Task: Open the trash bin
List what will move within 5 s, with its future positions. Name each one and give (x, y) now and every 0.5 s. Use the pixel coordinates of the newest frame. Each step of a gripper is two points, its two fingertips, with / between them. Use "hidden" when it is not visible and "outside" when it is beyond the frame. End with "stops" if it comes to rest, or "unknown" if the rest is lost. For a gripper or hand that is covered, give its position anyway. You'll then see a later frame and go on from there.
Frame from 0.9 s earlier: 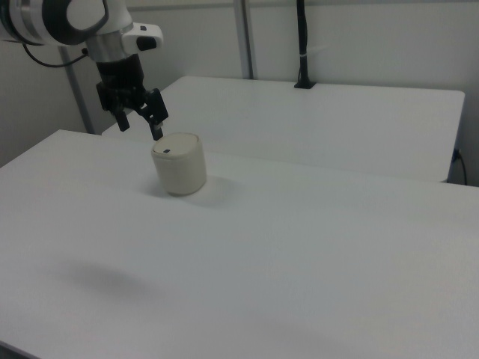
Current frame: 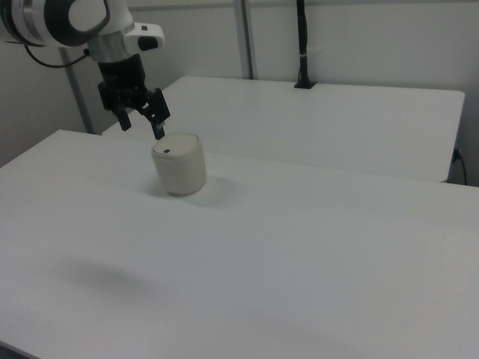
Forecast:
cream trash bin lid: (176, 144) (176, 144) (176, 144) (176, 144) (176, 144) (176, 144) (176, 144) (176, 143) (175, 140) (178, 127) (180, 120)
gripper: (160, 137)/(129, 130) (160, 137)/(129, 130) (164, 140)/(131, 135) (166, 134)/(152, 132) (167, 130)/(167, 130) (167, 143)/(167, 143) (169, 149)/(169, 149) (170, 149)/(170, 149) (172, 140)/(172, 140) (176, 116)/(171, 113) (148, 125)/(130, 112)

